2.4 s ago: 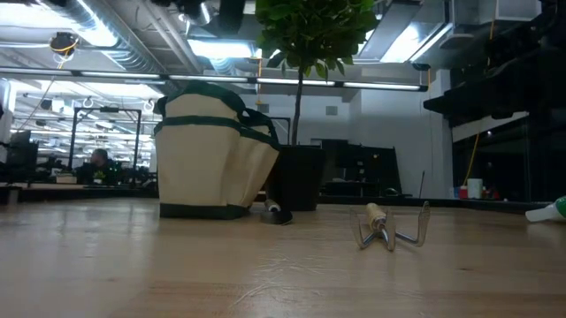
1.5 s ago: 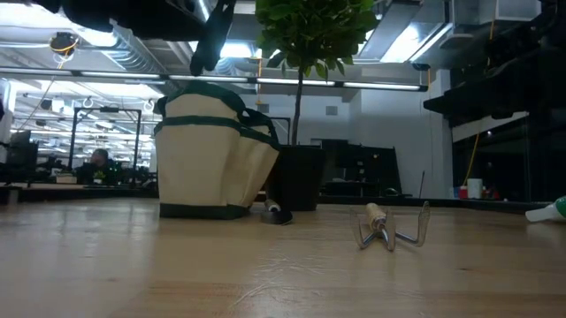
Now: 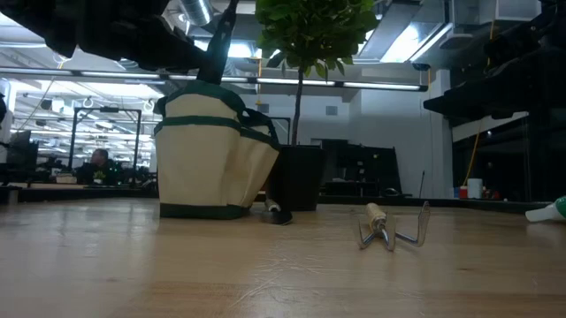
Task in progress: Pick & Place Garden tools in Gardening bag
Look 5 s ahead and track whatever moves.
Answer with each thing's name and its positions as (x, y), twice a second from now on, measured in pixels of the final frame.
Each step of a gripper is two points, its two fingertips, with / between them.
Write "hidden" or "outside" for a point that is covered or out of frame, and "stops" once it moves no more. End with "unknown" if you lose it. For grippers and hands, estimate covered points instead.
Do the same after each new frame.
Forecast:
green-handled pruning shears: (218, 49) (218, 49) (218, 49) (217, 50) (219, 64) (217, 55) (215, 45) (216, 51) (216, 57) (202, 59) (188, 60)
robot's left gripper: (215, 60)/(214, 59) (215, 60)/(214, 59) (213, 60)/(212, 59) (211, 66)/(209, 66) (213, 68)/(210, 67) (213, 65)/(211, 65) (208, 48)/(206, 46) (209, 64)/(208, 63) (200, 70)/(199, 72) (184, 31)/(181, 32) (187, 66)/(185, 67)

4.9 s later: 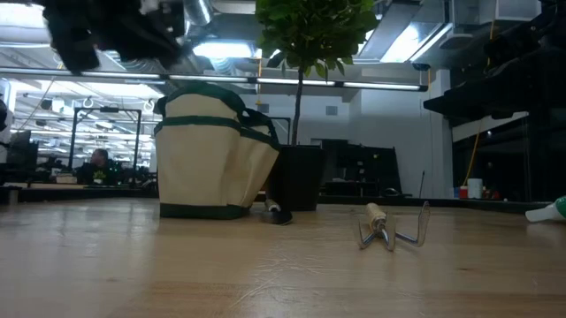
green-handled pruning shears: (184, 58) (199, 64) (190, 74) (191, 76) hidden hidden hidden hidden hidden hidden hidden
robot's left gripper: (180, 53)/(178, 54) (184, 73)/(182, 74) (192, 94)/(189, 96) (197, 99)/(193, 102) (201, 95)/(195, 99) (209, 86)/(197, 94) (215, 73)/(203, 81) (217, 49)/(207, 51) (212, 3)/outside (260, 1)/outside (318, 85)/(323, 85)

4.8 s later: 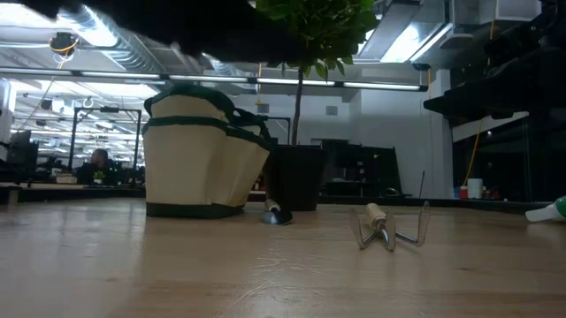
three-pronged hand rake: (384, 225) (384, 225) (384, 225) (384, 225) (384, 225) (384, 225) (382, 223) (378, 220) (356, 175) (318, 114) (279, 60)
robot's left gripper: (303, 56)/(306, 53) (322, 100)/(325, 104) (328, 94)/(328, 97) (379, 128)/(383, 137) (360, 220)/(364, 236) (364, 225)/(369, 238) (364, 236)/(365, 237) (364, 234)/(364, 234) (341, 187)/(341, 187) (296, 47)/(296, 47) outside

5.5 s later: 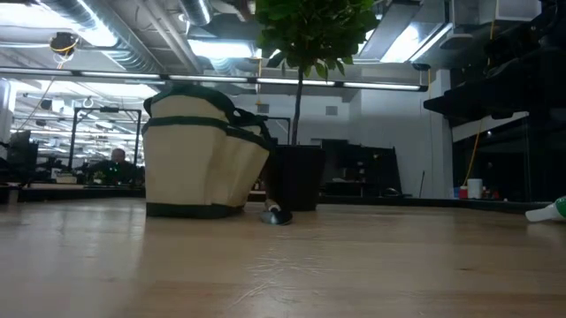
beige and green gardening bag: (202, 153) (202, 153) (202, 153) (201, 152) (200, 153) (200, 154) (200, 155) (200, 155) (200, 155) (200, 159) (199, 164)
three-pronged hand rake: (241, 5) (228, 33) (216, 61) (205, 84) (203, 99) hidden hidden hidden hidden hidden hidden
robot's left gripper: outside (198, 17)/(198, 17) (199, 61)/(199, 61) (196, 73)/(196, 73) (198, 86)/(198, 86) (197, 94)/(195, 90) (195, 81)/(182, 70) outside (201, 11)/outside (212, 126)/(198, 129) (205, 163)/(197, 170)

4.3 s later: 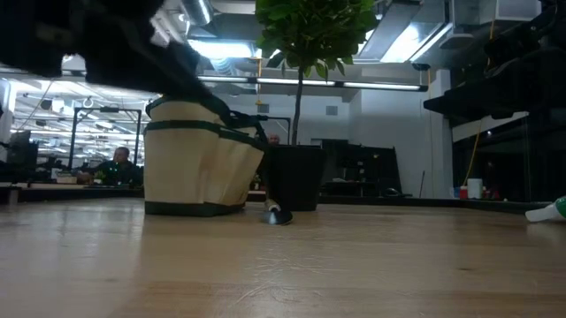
robot's left gripper: (208, 96)/(189, 93) (206, 158)/(197, 165) (207, 134)/(202, 133) (235, 45)/(224, 42) (284, 94)/(276, 98) (300, 147)/(289, 157) (285, 172)/(270, 184) (289, 174)/(271, 185) (284, 187)/(265, 196) (280, 214)/(260, 223) (276, 221)/(254, 231)

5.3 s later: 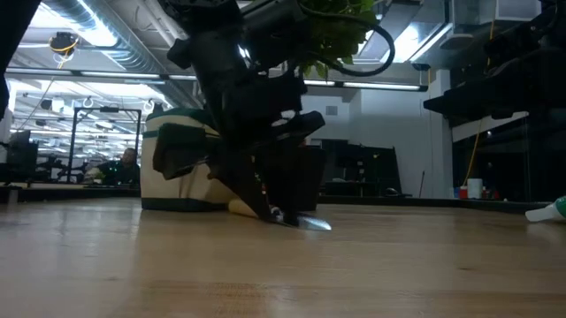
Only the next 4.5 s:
wooden-handled trowel: (280, 216) (289, 221) (290, 221) (289, 220) (283, 218) (287, 201) (306, 134) (319, 121) (313, 68) (302, 2)
robot's left gripper: (285, 220)/(263, 230) (298, 218)/(275, 228) (298, 217)/(279, 226) (294, 220)/(277, 227) (276, 226)/(270, 229) (292, 193)/(287, 196) (310, 125)/(306, 125) (318, 119)/(314, 119) (354, 75)/(352, 73) outside

